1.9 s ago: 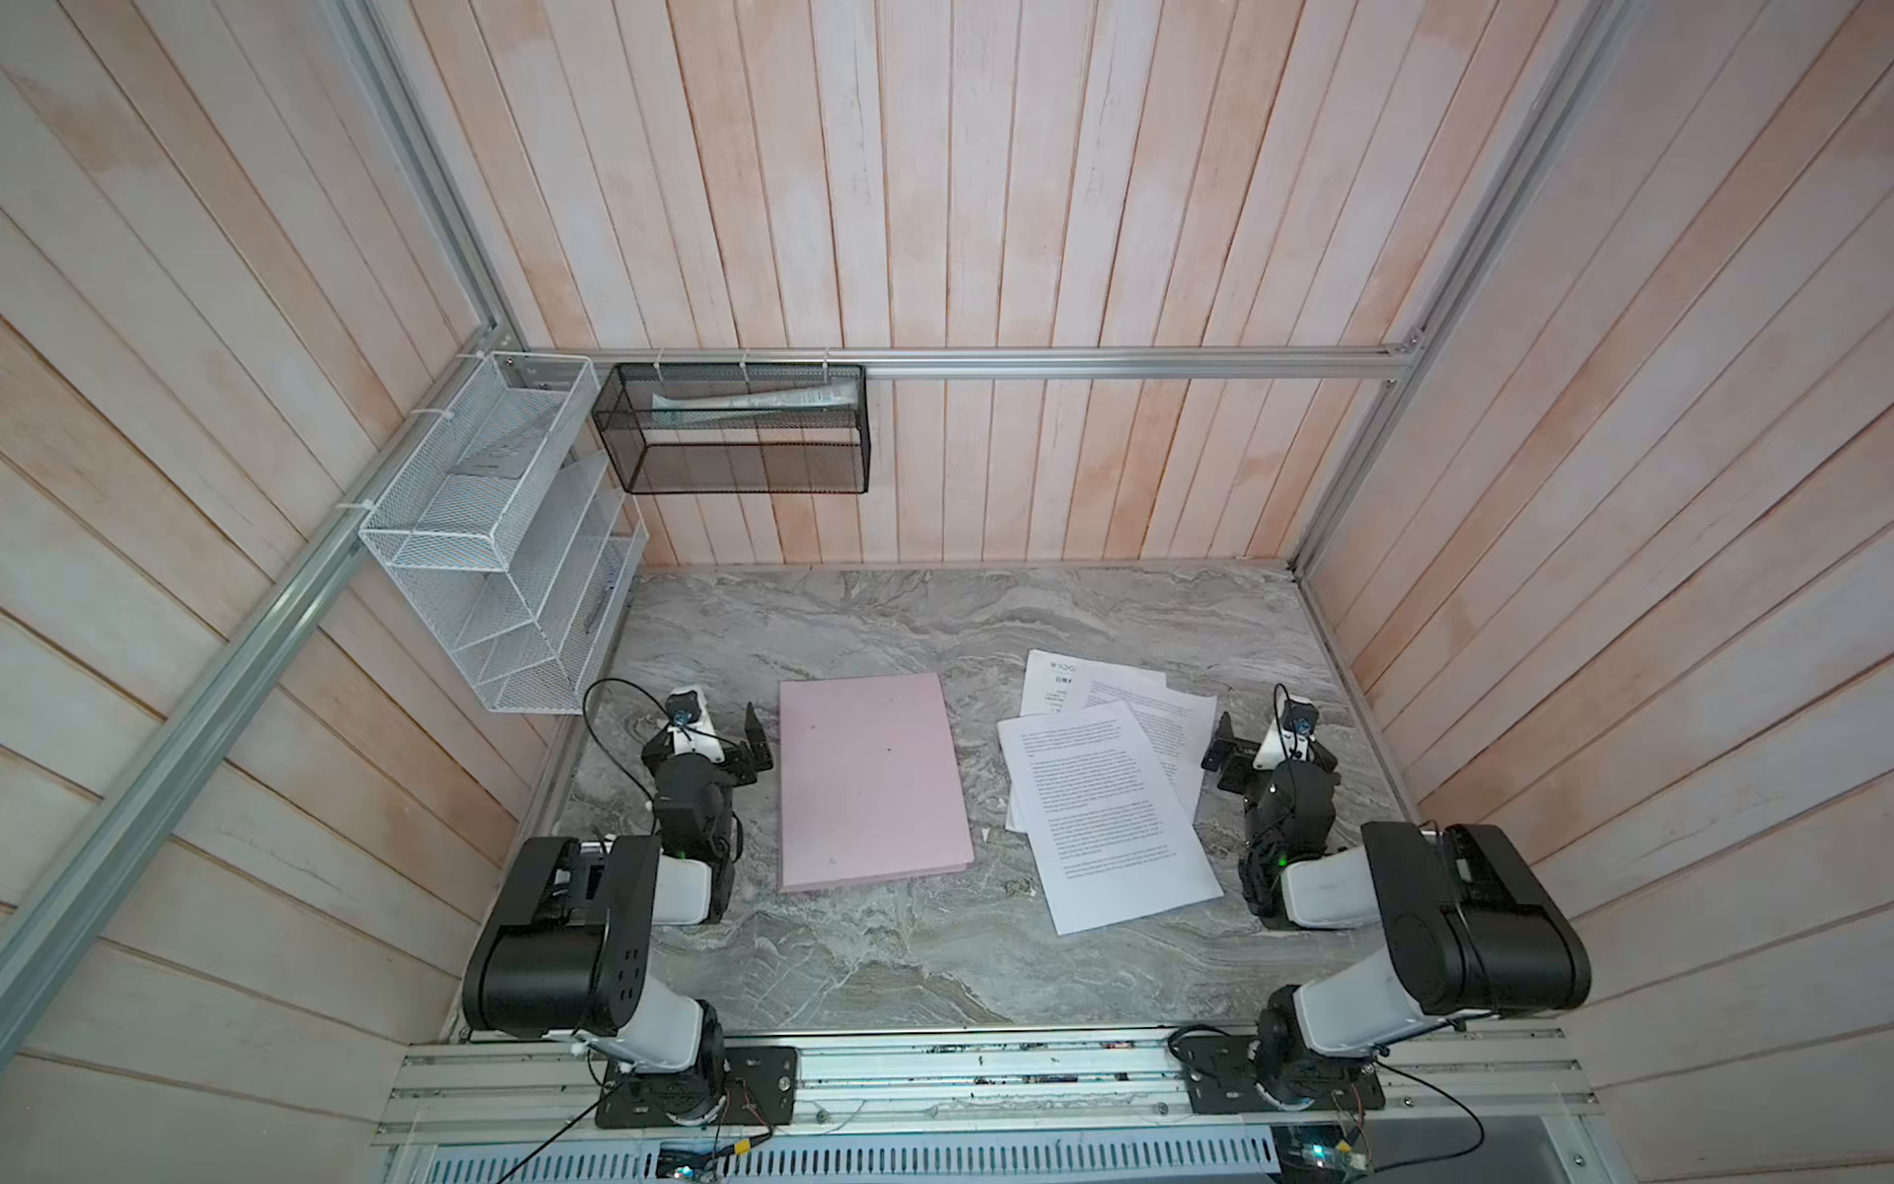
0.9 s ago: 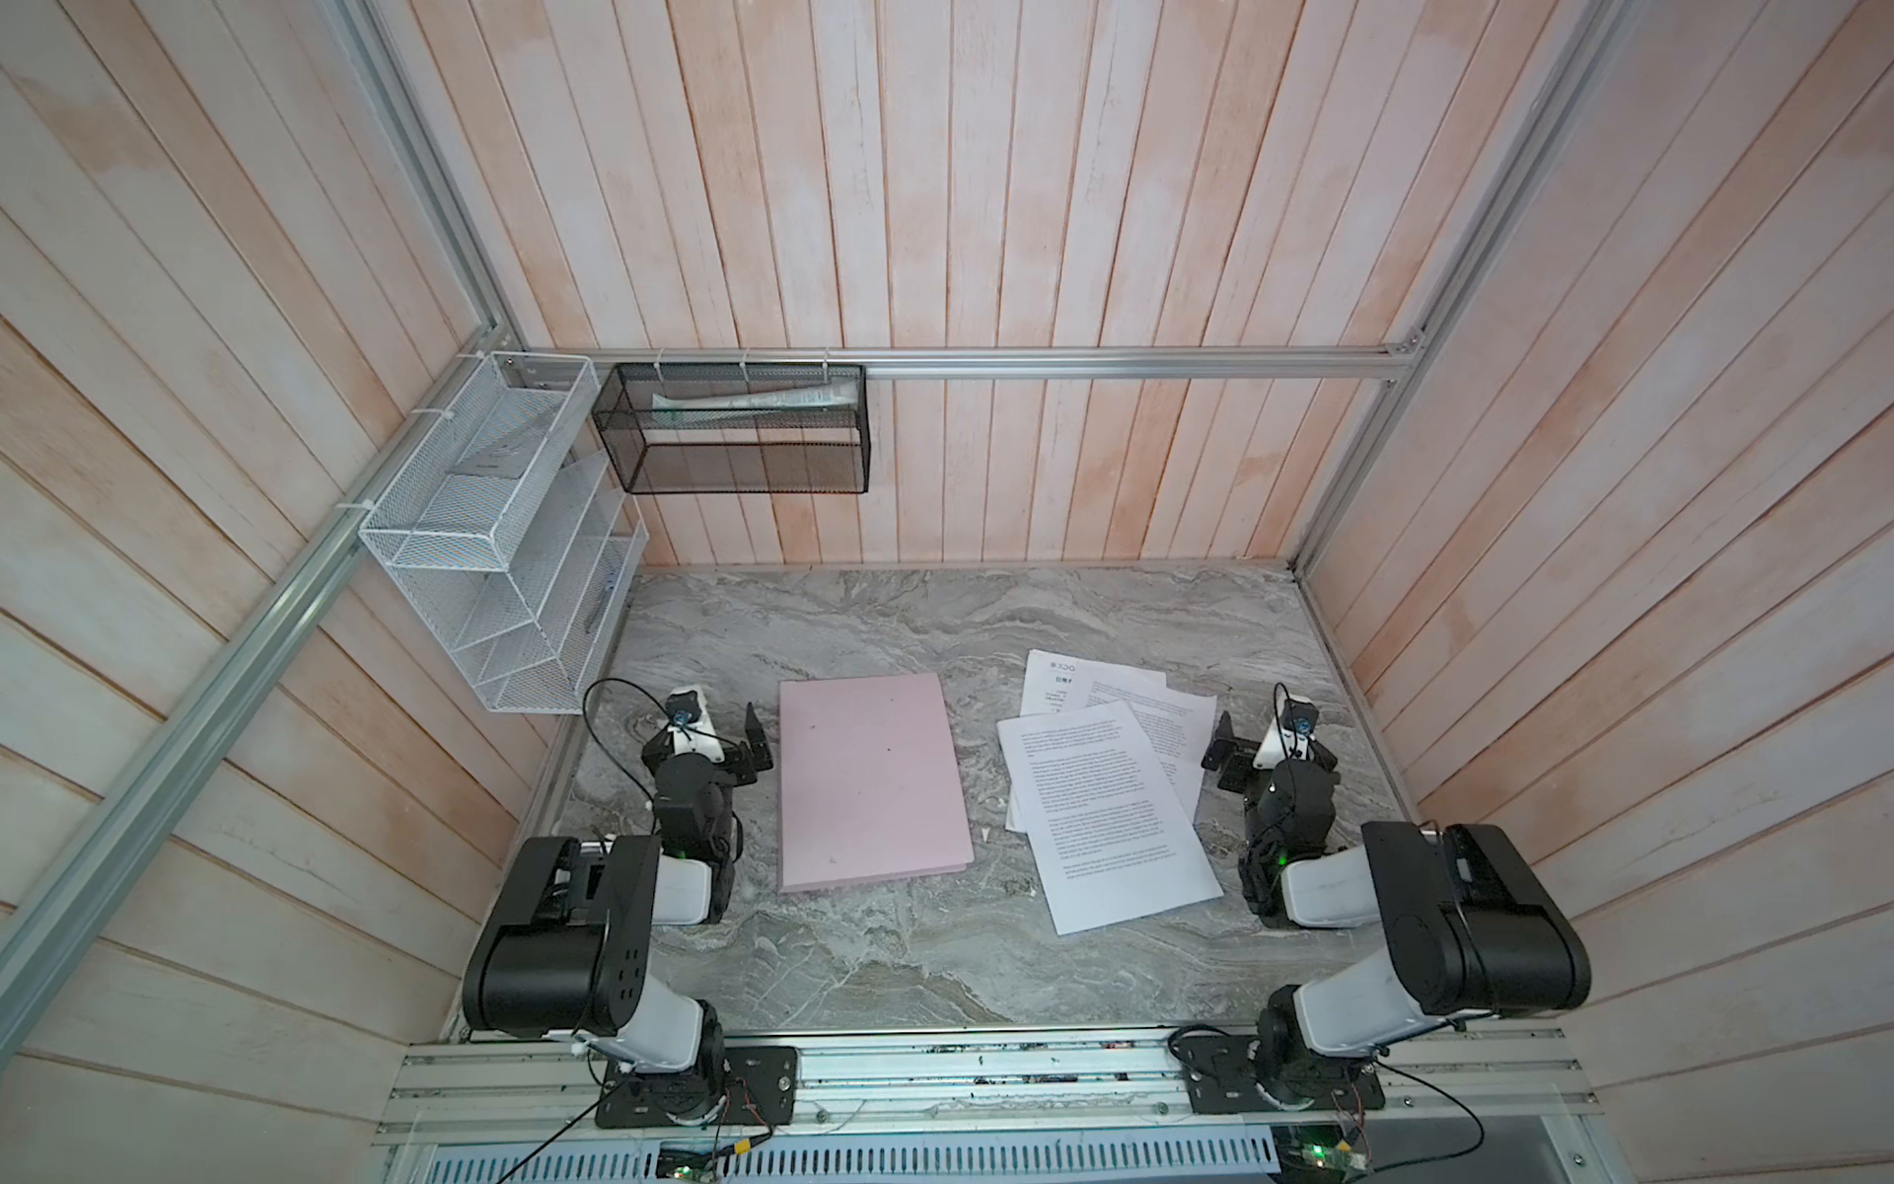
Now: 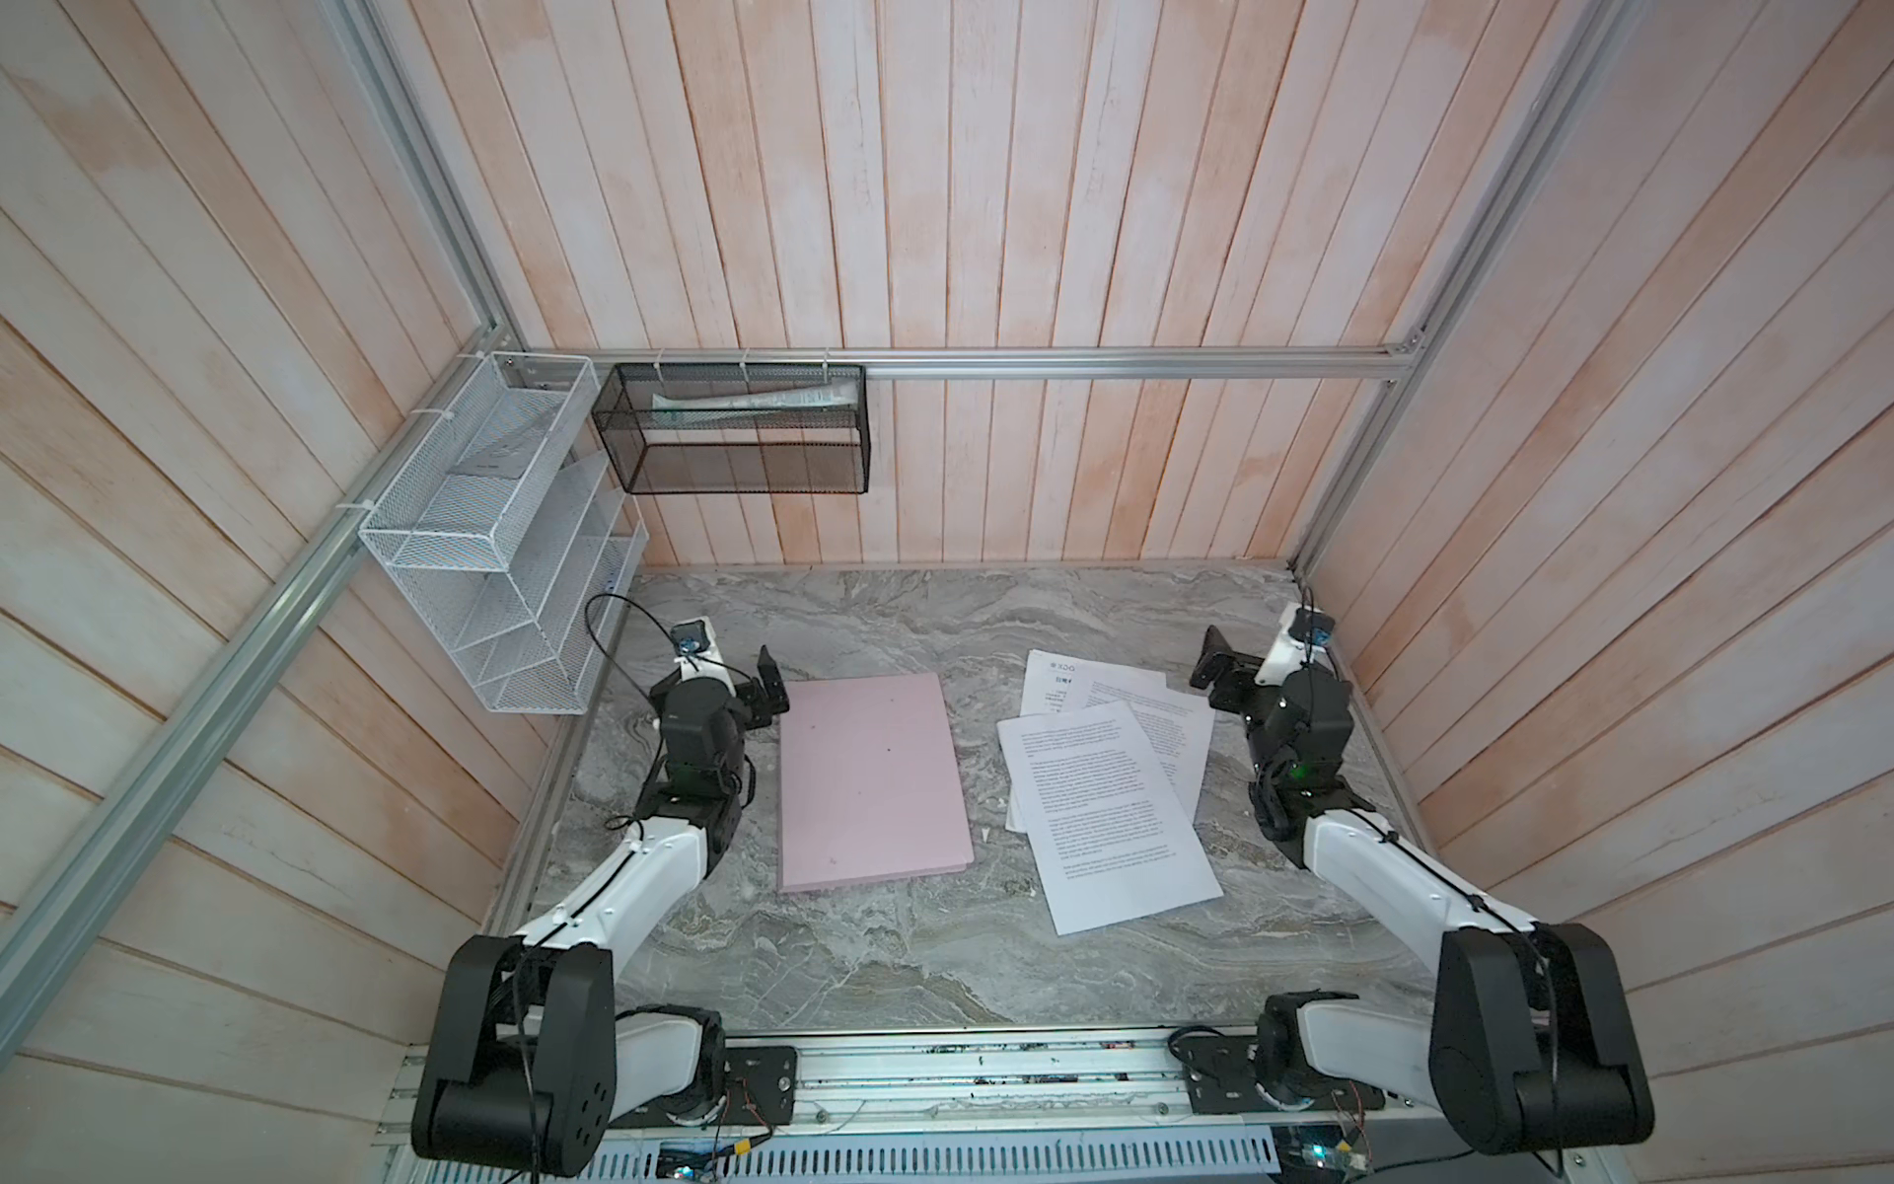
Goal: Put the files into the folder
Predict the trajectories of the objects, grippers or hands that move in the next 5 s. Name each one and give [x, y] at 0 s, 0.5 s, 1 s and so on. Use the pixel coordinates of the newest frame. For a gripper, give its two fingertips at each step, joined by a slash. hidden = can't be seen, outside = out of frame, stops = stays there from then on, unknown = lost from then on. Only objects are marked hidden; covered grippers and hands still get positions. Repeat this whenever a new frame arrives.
robot's left gripper: [689, 667]/[765, 651] [765, 728]/[831, 710] [764, 779]/[817, 748] [786, 787]/[833, 755] [800, 787]/[848, 759] [807, 756]/[864, 739] [859, 784]/[935, 801] [890, 814]/[967, 847] [905, 810]/[937, 821] [916, 805]/[917, 806] [883, 810]/[884, 810]
robot's right gripper: [1213, 629]/[1284, 646] [1011, 679]/[1048, 679] [948, 768]/[971, 774] [926, 768]/[944, 775] [916, 756]/[931, 762] [915, 744]/[929, 748] [912, 737]/[925, 743] [908, 739]/[919, 745] [907, 738]/[918, 744] [908, 734]/[918, 740] [923, 712]/[932, 718]

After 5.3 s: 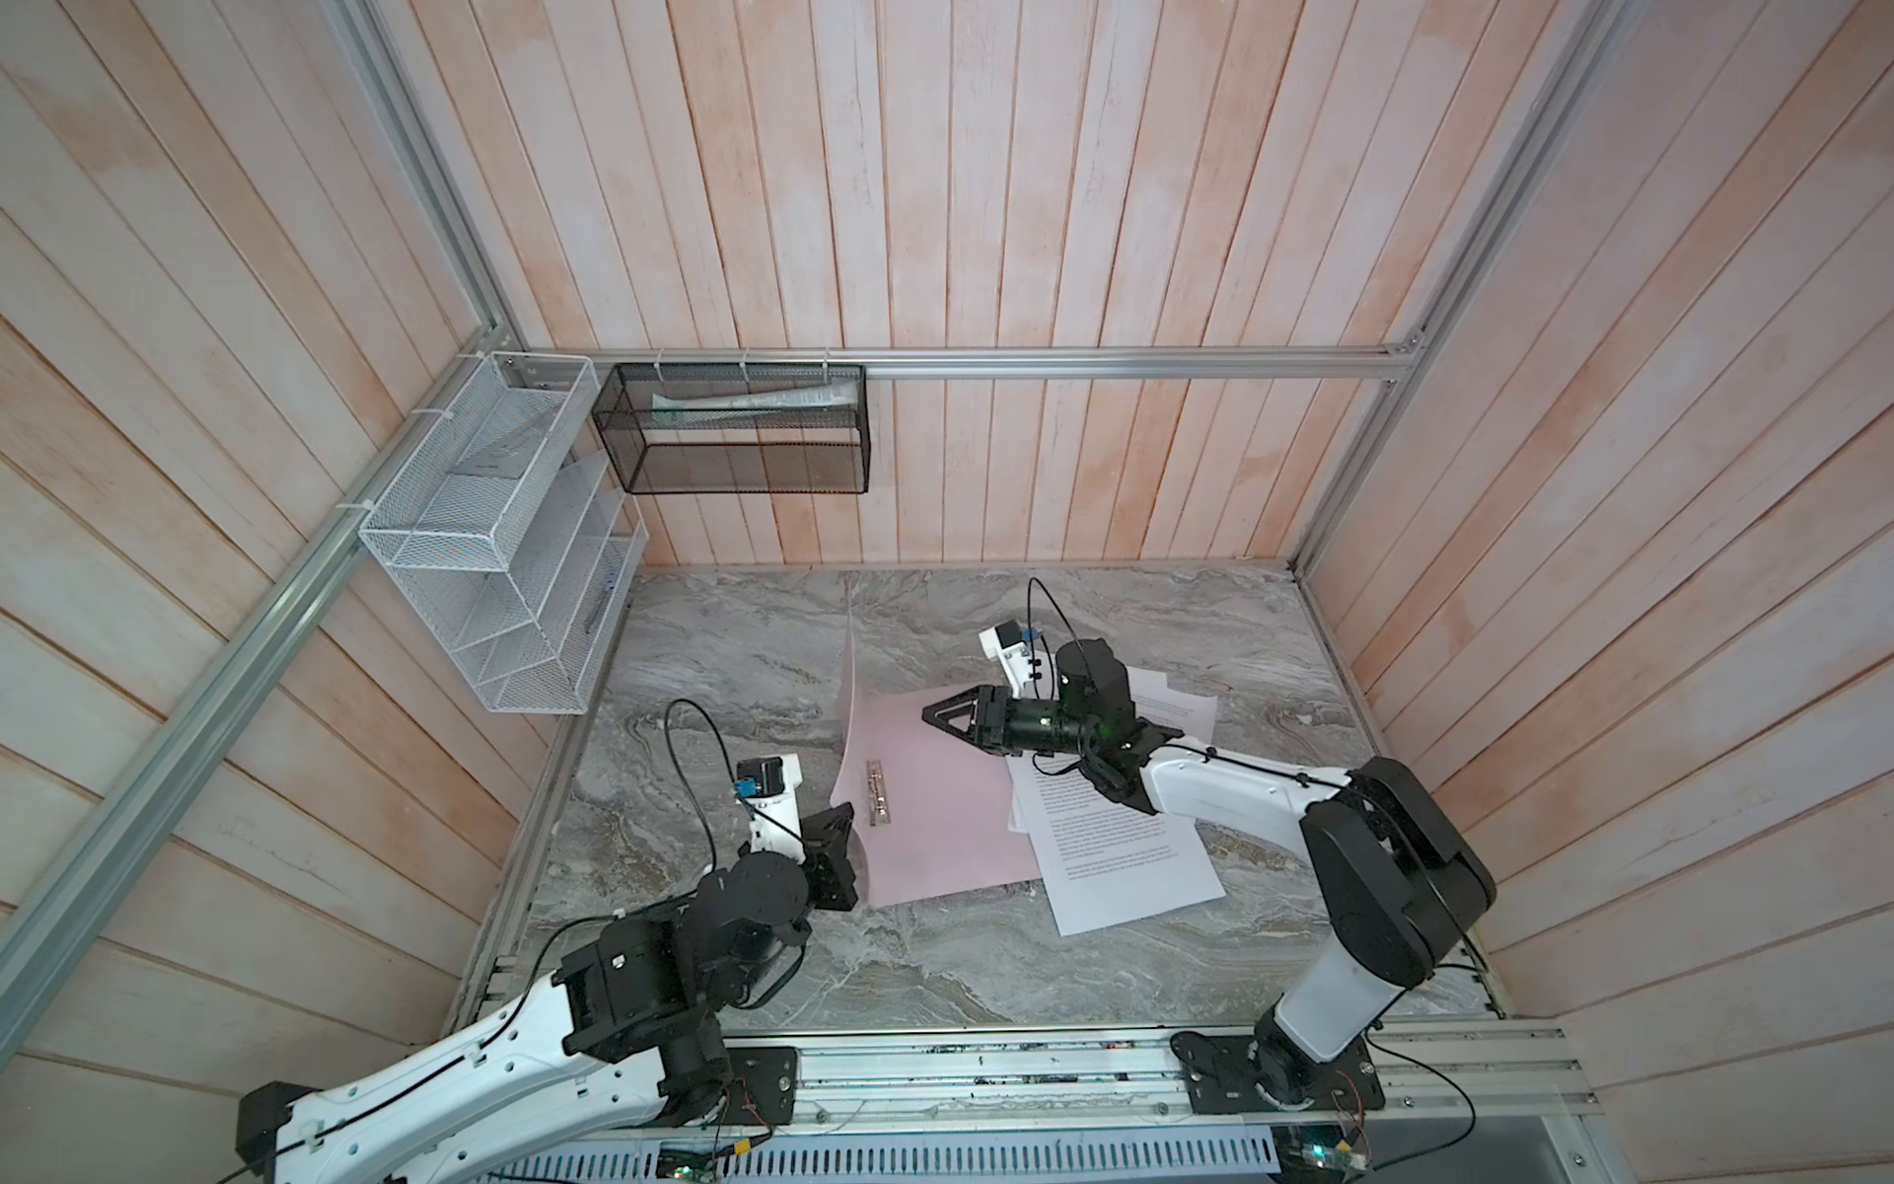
pink folder: [906, 776] [924, 771] [942, 771] [952, 773] [943, 773] [921, 771] [906, 775] stops
robot's left gripper: [849, 809]/[850, 809] [888, 808]/[889, 808] [924, 807]/[925, 807] [885, 799]/[947, 809] [860, 759]/[936, 771] [858, 718]/[933, 723] [798, 768]/[860, 748] [785, 818]/[841, 787] [792, 841]/[843, 805] [801, 797]/[849, 766] [824, 795]/[872, 768]
robot's right gripper: [924, 713]/[936, 719] [943, 726]/[957, 733] [955, 726]/[968, 733] [930, 723]/[944, 727] [880, 690]/[898, 690] [838, 720]/[858, 719] [867, 770]/[888, 767] [908, 787]/[933, 784] [922, 777]/[947, 775] [908, 754]/[932, 751] [892, 740]/[916, 737]

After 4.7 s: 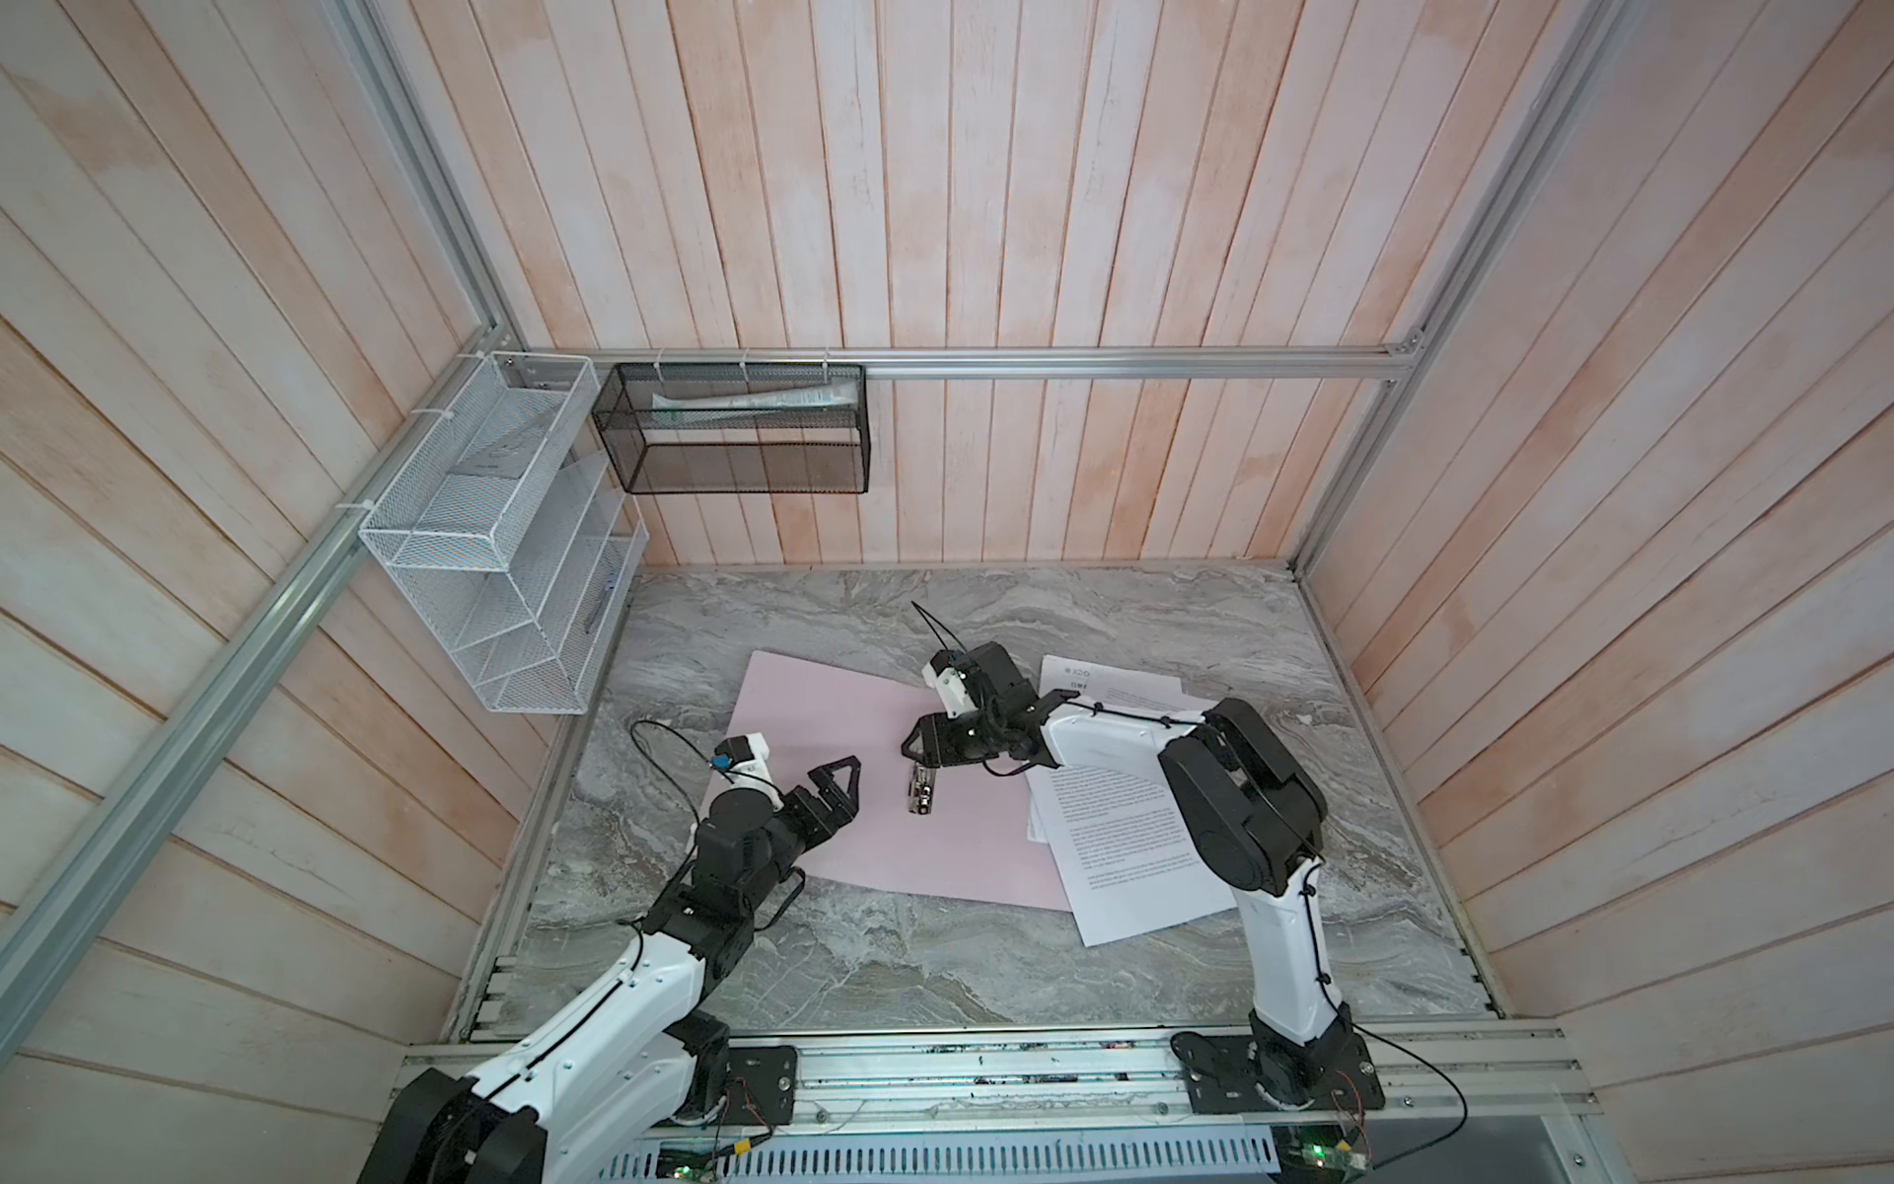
robot's left gripper: [810, 791]/[856, 762] [827, 795]/[874, 768] [837, 799]/[886, 775] [879, 779]/[932, 764] [894, 791]/[936, 782] [901, 787]/[929, 779] [910, 786]/[931, 779] [923, 794]/[944, 787] [923, 784]/[942, 777] [915, 767]/[932, 759] [914, 760]/[929, 753]
robot's right gripper: [903, 749]/[927, 747] [890, 742]/[914, 740] [878, 737]/[900, 734] [946, 721]/[971, 721] [1012, 705]/[1037, 707] [1028, 702]/[1051, 706] [1033, 704]/[1056, 708] [1033, 705]/[1055, 709] [1026, 716]/[1047, 720] [1024, 717]/[1043, 723] [998, 741]/[1016, 746]

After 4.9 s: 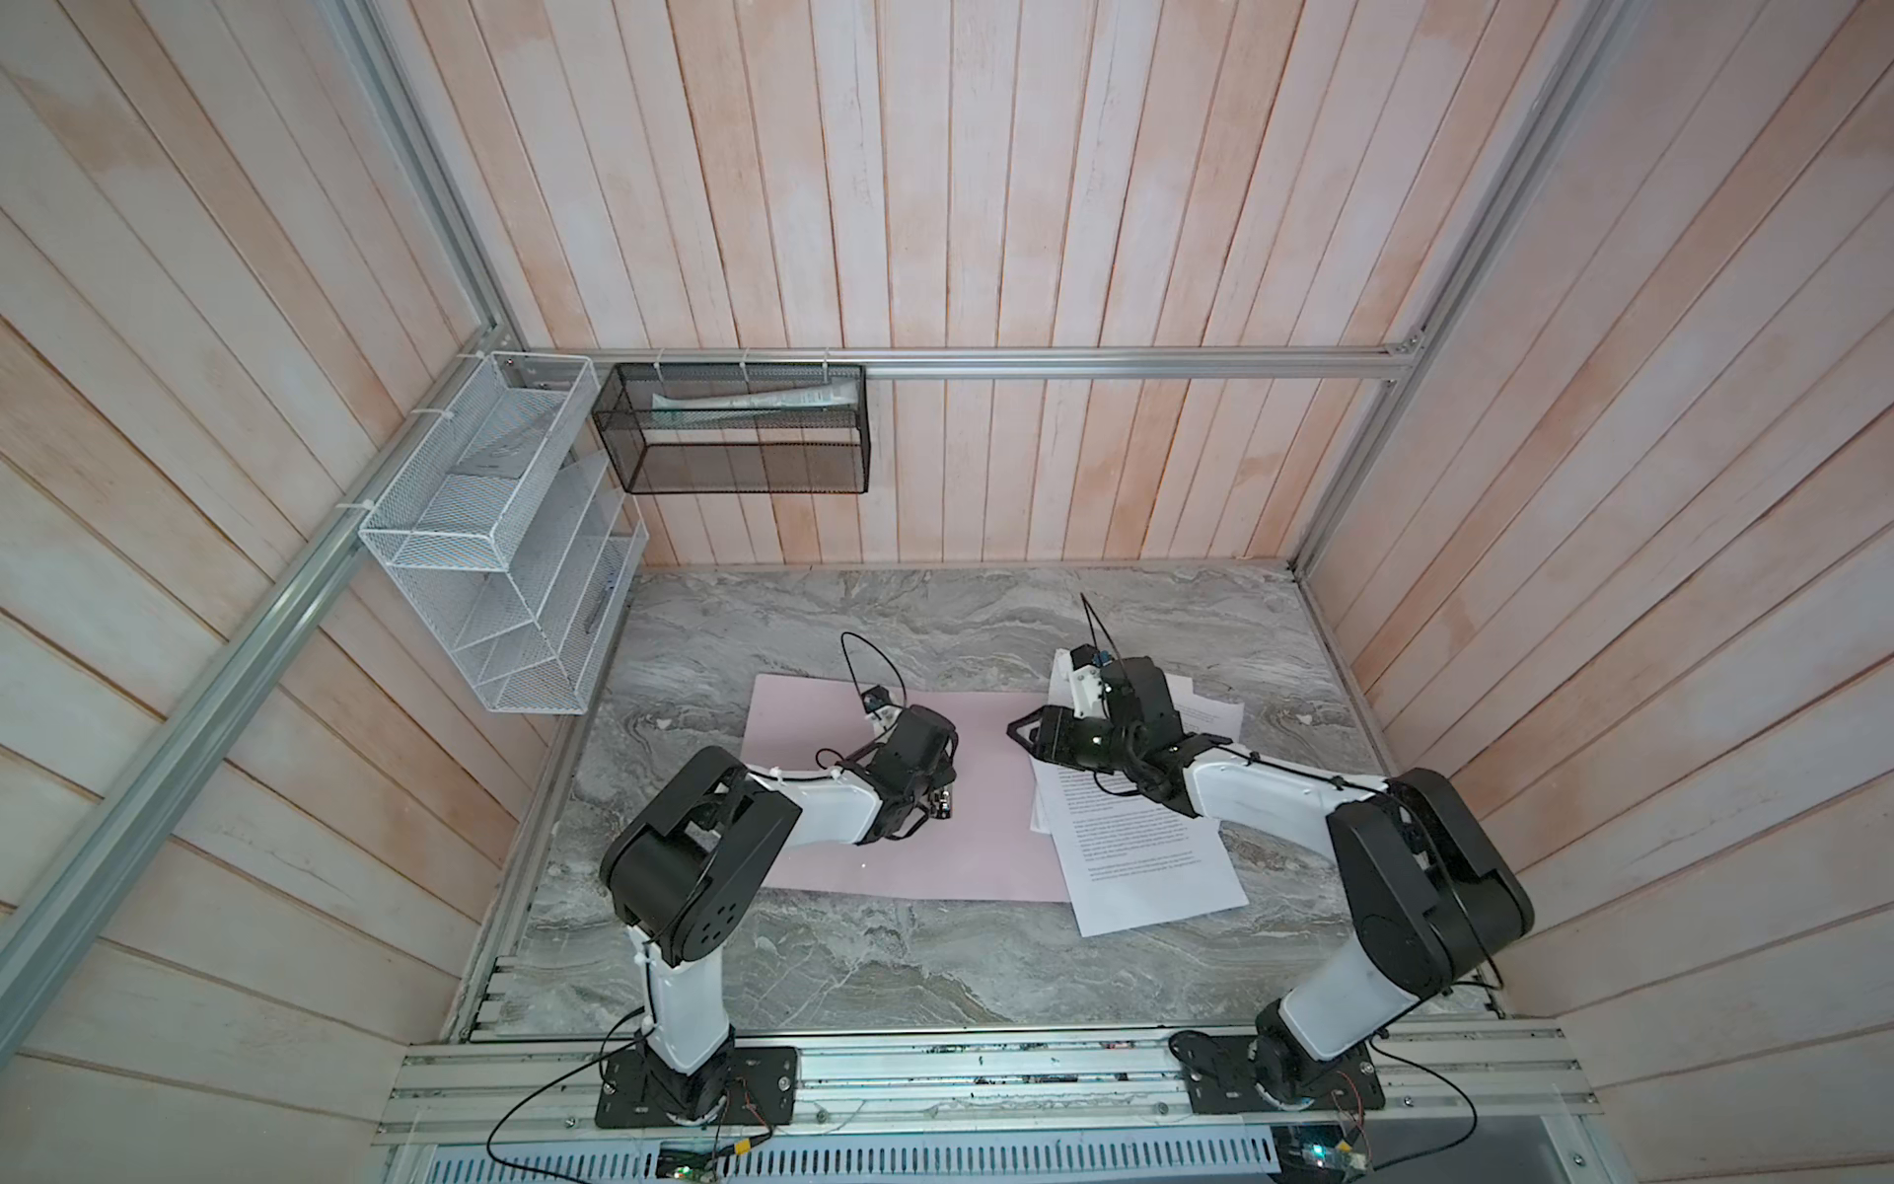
printed paper sheet: [1133, 820] [1120, 801] [1119, 799] [1119, 799] [1119, 798] [1116, 797] [1109, 798] [1106, 795] [1097, 784] [1068, 731] [909, 690]
robot's left gripper: [916, 760]/[931, 753] [902, 760]/[922, 751] [946, 706]/[995, 701] [1019, 747]/[1064, 750] [1050, 739]/[1093, 744] [1045, 756]/[1084, 759] [1042, 752]/[1078, 753] [1040, 751]/[1076, 752] [1018, 725]/[1057, 722] [957, 708]/[995, 704] [748, 752]/[800, 724]
robot's right gripper: [1009, 729]/[1027, 734] [972, 758]/[988, 762] [1069, 695]/[1101, 700] [1179, 715]/[1211, 726] [1163, 736]/[1190, 746] [1158, 769]/[1184, 782] [1149, 772]/[1167, 785] [1150, 779]/[1150, 779] [1138, 761]/[1138, 761] [1067, 684]/[1067, 684] [946, 649]/[946, 649]

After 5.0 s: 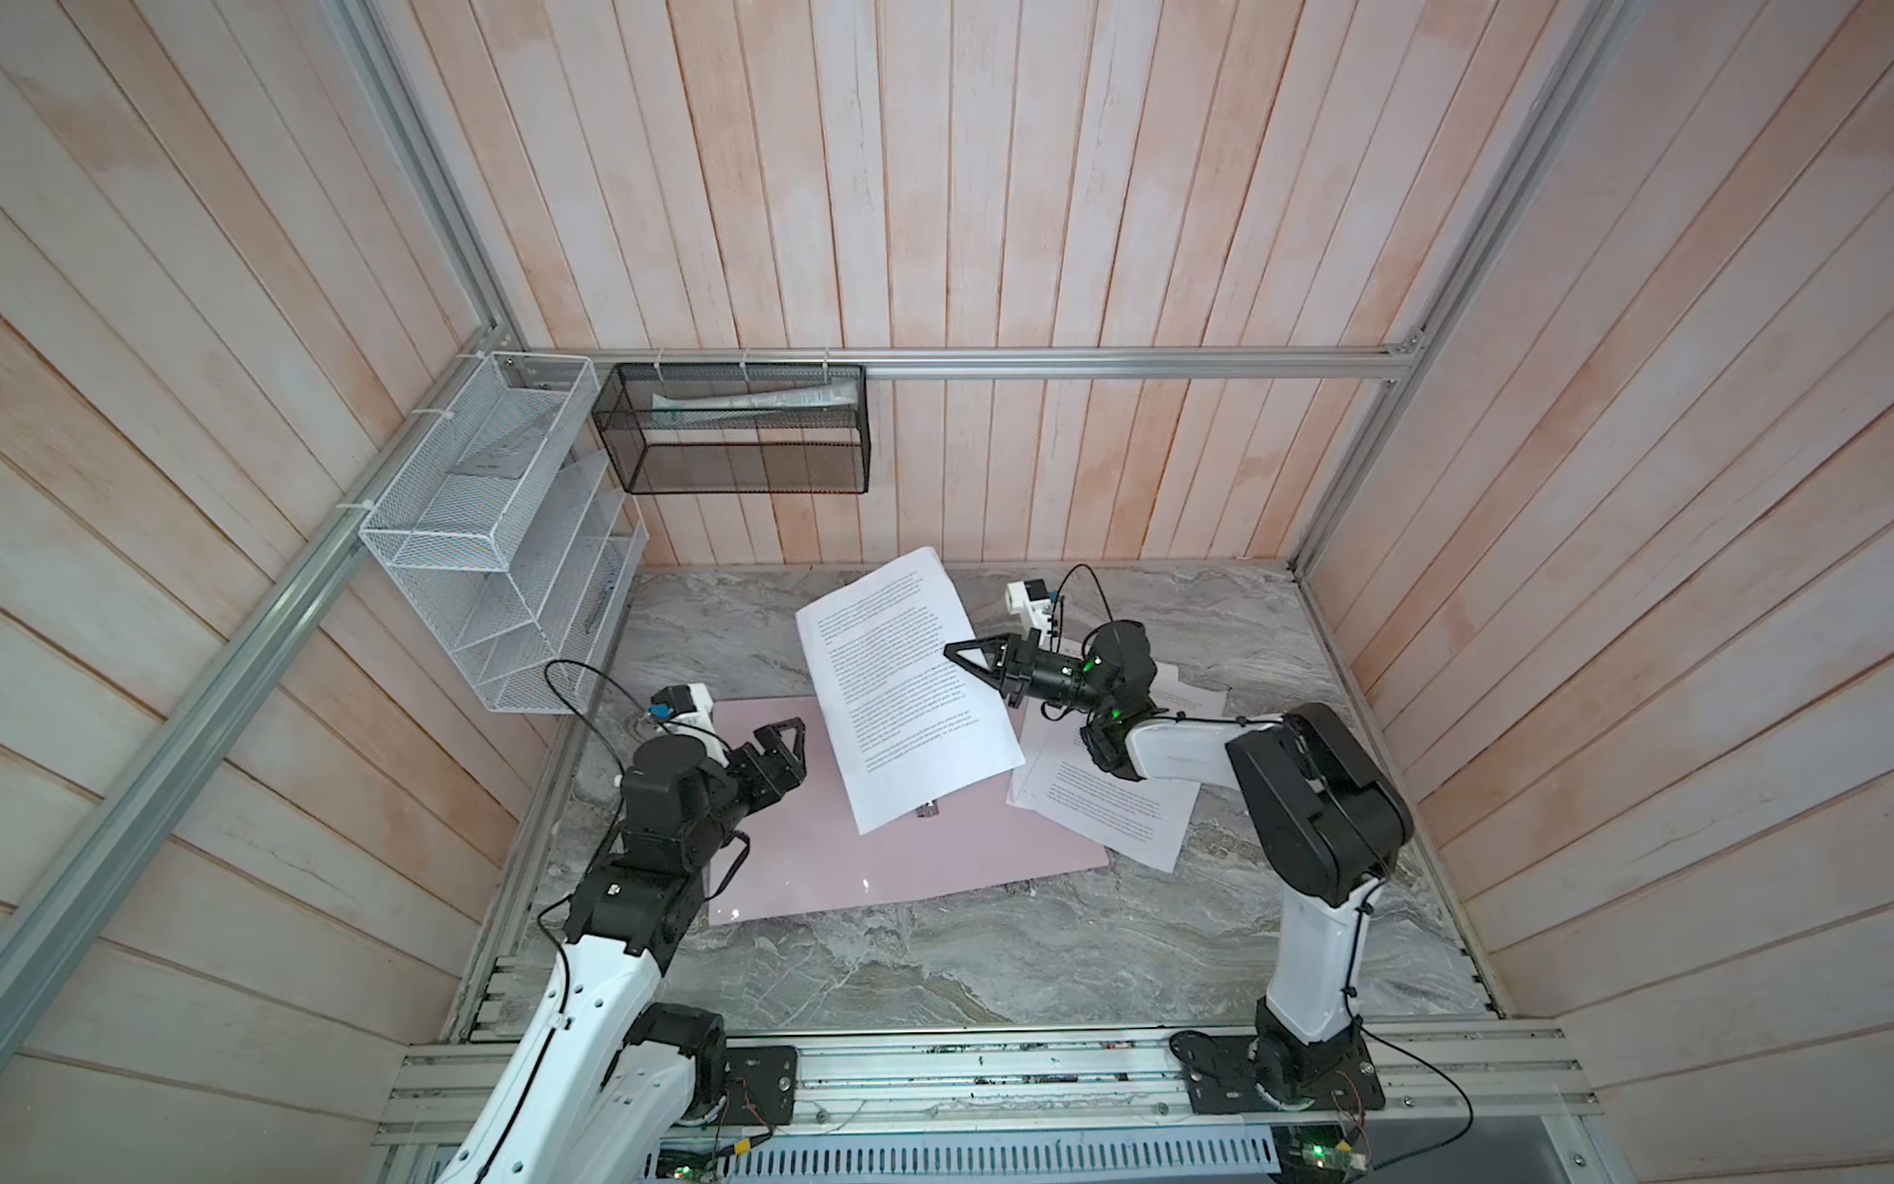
printed paper sheet: [909, 690] [897, 704] [887, 718] [877, 729] [867, 740] [857, 755] [849, 764] [836, 768] [827, 777] stops
robot's left gripper: [748, 752]/[800, 724] [689, 818]/[740, 774] [696, 830]/[744, 785] [713, 822]/[756, 781] stops
robot's right gripper: [946, 649]/[946, 649] [922, 677]/[922, 677] [922, 687]/[922, 687] [916, 707]/[916, 707] [906, 721]/[906, 721] [907, 743]/[907, 743] [894, 749]/[894, 749] [880, 751]/[880, 751] [872, 756]/[872, 756] stops

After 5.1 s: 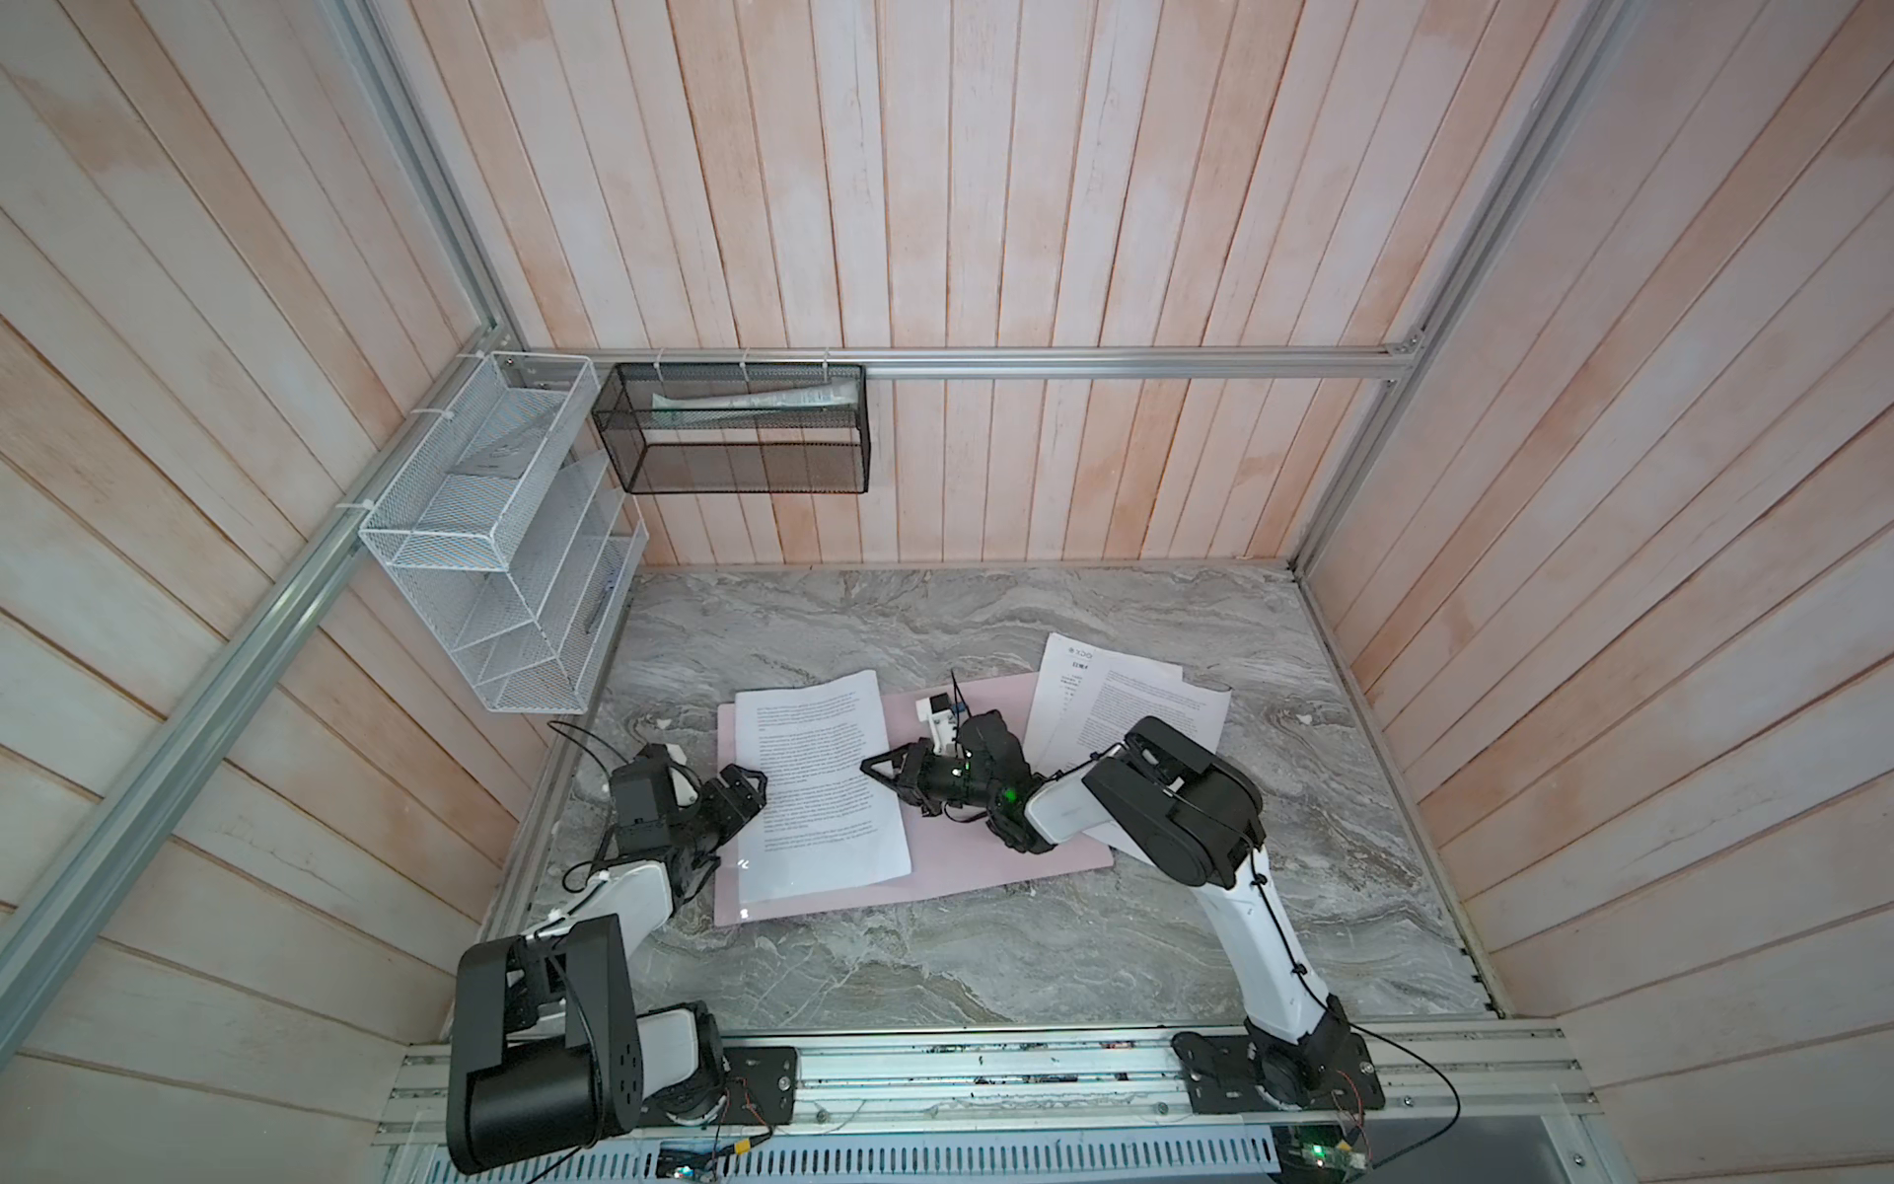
robot's right gripper: [861, 766]/[865, 770] [876, 797]/[886, 804] [888, 818]/[888, 818] [882, 824]/[882, 824] [874, 814]/[874, 814] [854, 820]/[854, 820] [856, 829]/[856, 829] [861, 840]/[869, 840] [885, 733]/[906, 733] [873, 718]/[891, 719] [854, 725]/[872, 724]

